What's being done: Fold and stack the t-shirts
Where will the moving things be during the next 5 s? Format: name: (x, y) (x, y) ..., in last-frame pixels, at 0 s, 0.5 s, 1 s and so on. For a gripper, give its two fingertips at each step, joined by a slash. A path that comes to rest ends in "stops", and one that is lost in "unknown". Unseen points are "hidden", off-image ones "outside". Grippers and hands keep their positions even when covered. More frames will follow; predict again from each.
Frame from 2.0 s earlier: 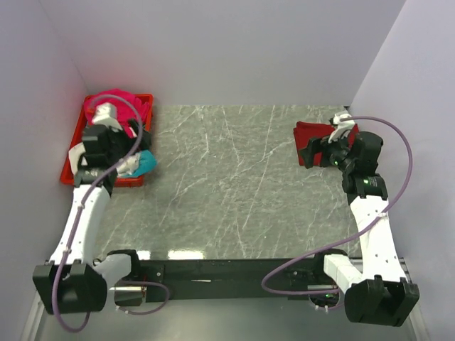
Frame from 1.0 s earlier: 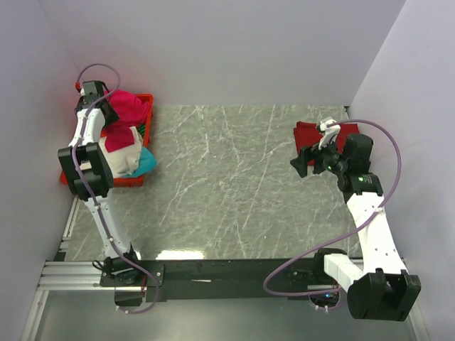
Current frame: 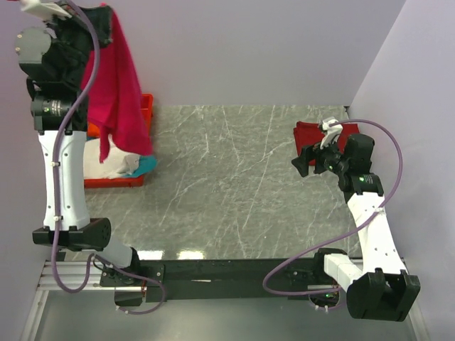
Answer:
bright pink t-shirt: (116, 92) (197, 134) (228, 158) (227, 161) (227, 161) (227, 161) (258, 153) (313, 139) (277, 160) (229, 189) (226, 191)
robot's left gripper: (108, 6)/(108, 6) (197, 70)/(197, 70) (194, 132)/(210, 131) (219, 184)/(232, 192) (226, 198)/(240, 206) (225, 195)/(234, 200) (241, 187)/(241, 187) (282, 148)/(282, 148) (206, 178)/(208, 178) (173, 190)/(192, 182) (209, 160)/(212, 161)
robot's right gripper: (293, 160)/(312, 152) (295, 160)/(314, 151) (289, 171)/(303, 159) (268, 169)/(276, 161) (260, 170)/(269, 167) (258, 172)/(261, 171) (270, 150)/(270, 150) (320, 84)/(320, 84) (222, 118)/(227, 112) (245, 158)/(254, 149) (266, 180)/(273, 173)

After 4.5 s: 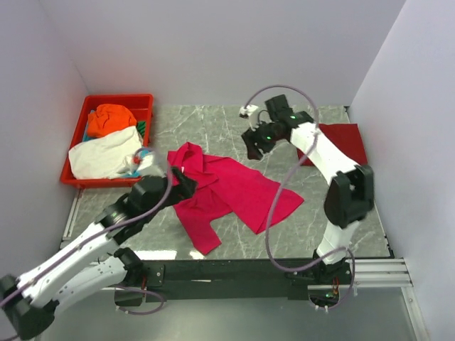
bright pink t-shirt: (226, 191) (226, 191) (226, 191) (226, 191) (226, 191) (226, 190) (228, 178) (230, 161) (227, 157) stops
robot's left gripper: (176, 189)/(196, 182) (208, 162)/(211, 162) (198, 172)/(207, 169) (201, 167)/(203, 167) (200, 162)/(200, 162) (198, 157)/(198, 157) (186, 129)/(186, 129) (168, 91)/(168, 91) (169, 93)/(184, 83) (146, 135)/(165, 131) (124, 161)/(147, 156)
robot's right gripper: (248, 158)/(256, 149) (266, 180)/(273, 173) (269, 181)/(277, 173) (271, 184)/(278, 177) (273, 186)/(279, 181) (277, 184)/(277, 184) (280, 158)/(280, 158) (284, 105)/(284, 105) (280, 130)/(292, 120) (234, 208)/(232, 193) (202, 215)/(206, 204)

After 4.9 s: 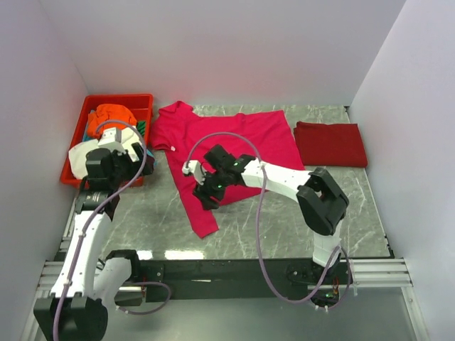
bright pink t-shirt: (227, 158) (227, 158) (227, 158) (223, 169) (218, 178) stops
robot's left gripper: (130, 164)/(153, 158) (120, 160)/(144, 155) (120, 160)/(144, 155) (93, 164)/(120, 154) (111, 159)/(136, 152) (160, 181)/(176, 176) (160, 195)/(176, 188) (159, 190)/(176, 185) stops
robot's right gripper: (204, 210)/(207, 198) (204, 217)/(208, 211) (200, 215)/(200, 215) (159, 250)/(158, 247) (224, 219)/(222, 209) (288, 213)/(289, 204) (288, 209)/(288, 203) (291, 199)/(291, 195) (292, 184)/(293, 180) (292, 206)/(292, 201) (293, 210)/(293, 205)

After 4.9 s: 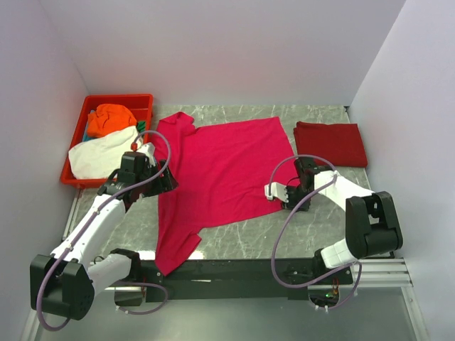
bright pink t-shirt: (218, 178) (218, 178) (218, 178) (230, 185) (234, 187) (234, 187) (235, 193) (234, 204) stops
robot's left gripper: (161, 189)/(178, 184) (161, 188)/(177, 184) (161, 187)/(177, 183) (161, 186)/(177, 182) (179, 174)/(194, 171) (193, 187)/(205, 186) (193, 200)/(202, 198) (192, 224)/(201, 221) (173, 151)/(189, 148) (167, 148)/(177, 152) (169, 147)/(177, 151)
robot's right gripper: (294, 211)/(293, 206) (293, 208)/(293, 203) (292, 208)/(292, 207) (308, 223)/(308, 223) (301, 204)/(302, 198) (294, 178)/(298, 175) (300, 184)/(304, 181) (306, 194)/(308, 192) (295, 154)/(300, 150) (284, 151)/(288, 149) (285, 150)/(289, 148)

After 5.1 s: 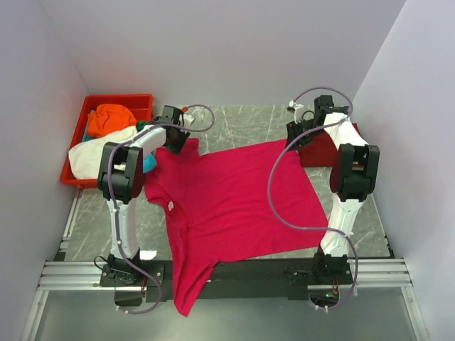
bright pink t-shirt: (233, 207) (233, 207) (233, 207) (233, 207) (233, 207) (233, 207) (233, 207) (233, 207) (233, 205) (234, 163) (236, 137)
robot's left gripper: (169, 148)/(178, 152) (175, 148)/(175, 148) (173, 146)/(173, 146) (173, 141)/(173, 141) (173, 142)/(173, 142) (173, 142)/(173, 142) (173, 142)/(173, 142) (173, 142)/(173, 142) (171, 137)/(171, 137) (151, 86)/(151, 86) (79, 81)/(79, 81)
robot's right gripper: (285, 150)/(290, 148) (286, 150)/(290, 148) (287, 138)/(292, 136) (286, 139)/(291, 137) (287, 139)/(291, 137) (287, 142)/(291, 140) (283, 141)/(288, 139) (284, 141)/(288, 139) (288, 138)/(288, 138) (312, 98)/(312, 98) (418, 92)/(418, 92)

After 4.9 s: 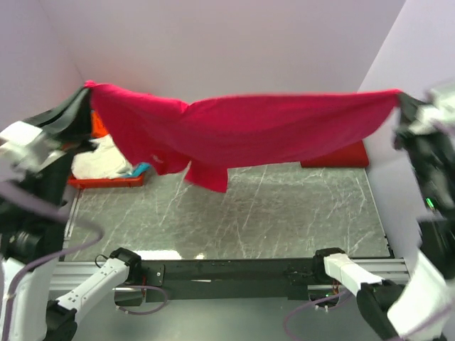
bright pink t-shirt: (232, 130) (256, 182) (265, 197) (256, 183) (249, 173) (248, 176) (249, 178) (249, 179) (249, 182) (249, 184) (249, 186)
robot's left gripper: (91, 81)/(91, 81) (75, 77)/(75, 77) (173, 91)/(173, 91) (179, 93)/(179, 93) (181, 99)/(181, 99) (177, 106)/(177, 106) (178, 115)/(178, 115) (178, 115)/(178, 115) (176, 121)/(176, 121) (175, 128)/(175, 128) (179, 135)/(179, 135)
robot's right gripper: (398, 88)/(398, 88) (440, 97)/(440, 97) (362, 111)/(362, 111) (330, 120)/(330, 120) (329, 116)/(329, 116) (322, 126)/(322, 126) (325, 127)/(325, 127) (333, 131)/(333, 131) (332, 137)/(332, 137) (331, 139)/(331, 139) (330, 141)/(330, 141)

